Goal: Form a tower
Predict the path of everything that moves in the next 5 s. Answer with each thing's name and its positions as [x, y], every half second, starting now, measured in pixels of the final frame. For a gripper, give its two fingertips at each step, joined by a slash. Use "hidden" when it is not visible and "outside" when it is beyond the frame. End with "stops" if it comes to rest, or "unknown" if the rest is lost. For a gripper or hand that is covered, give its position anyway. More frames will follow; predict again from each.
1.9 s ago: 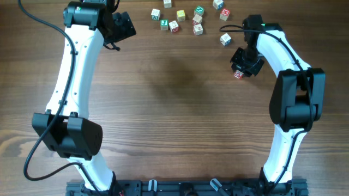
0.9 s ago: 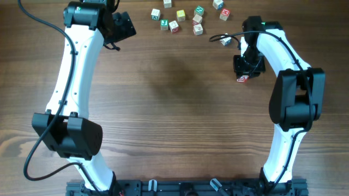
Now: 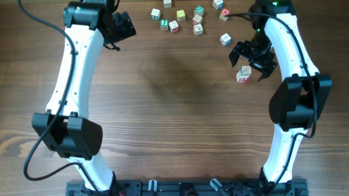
right gripper: [232, 64]/[261, 79] [239, 48]/[253, 79] [236, 51]/[250, 80] [234, 54]/[248, 81] [232, 57]/[247, 84] stops

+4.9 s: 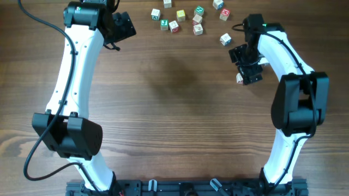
right gripper: [233, 57]/[246, 83] [235, 60]/[245, 81] [237, 63]/[245, 79] [239, 65]/[245, 77] [239, 64]/[245, 77] [239, 64]/[246, 76] [239, 64]/[246, 76] [235, 60]/[247, 81] [240, 62]/[251, 82] [253, 68]/[257, 77] [248, 73]/[251, 80]

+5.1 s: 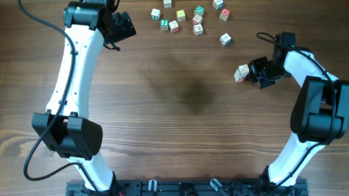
left gripper: [104, 36]/[130, 26] [104, 36]/[130, 26] [104, 36]/[130, 26] [104, 36]/[130, 26] [104, 36]/[130, 26] [104, 36]/[130, 26] [104, 36]/[130, 26] [104, 36]/[130, 26] [104, 36]/[130, 26] [102, 33]/[129, 23] [96, 16]/[125, 7]
right gripper: [246, 74]/[249, 81] [246, 75]/[249, 81] [246, 76]/[249, 82] [246, 76]/[249, 82] [257, 78]/[258, 84] [285, 82]/[287, 88] [301, 84]/[314, 91] [287, 89]/[321, 94] [265, 95]/[299, 94] [258, 98]/[291, 99] [258, 98]/[291, 99]

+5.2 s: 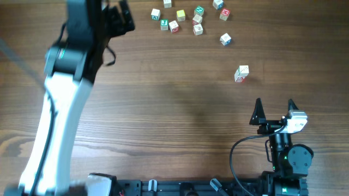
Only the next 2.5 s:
left gripper: [94, 10]/[123, 1] [88, 98]/[116, 91] [89, 103]/[117, 98] [85, 106]/[114, 100] stops

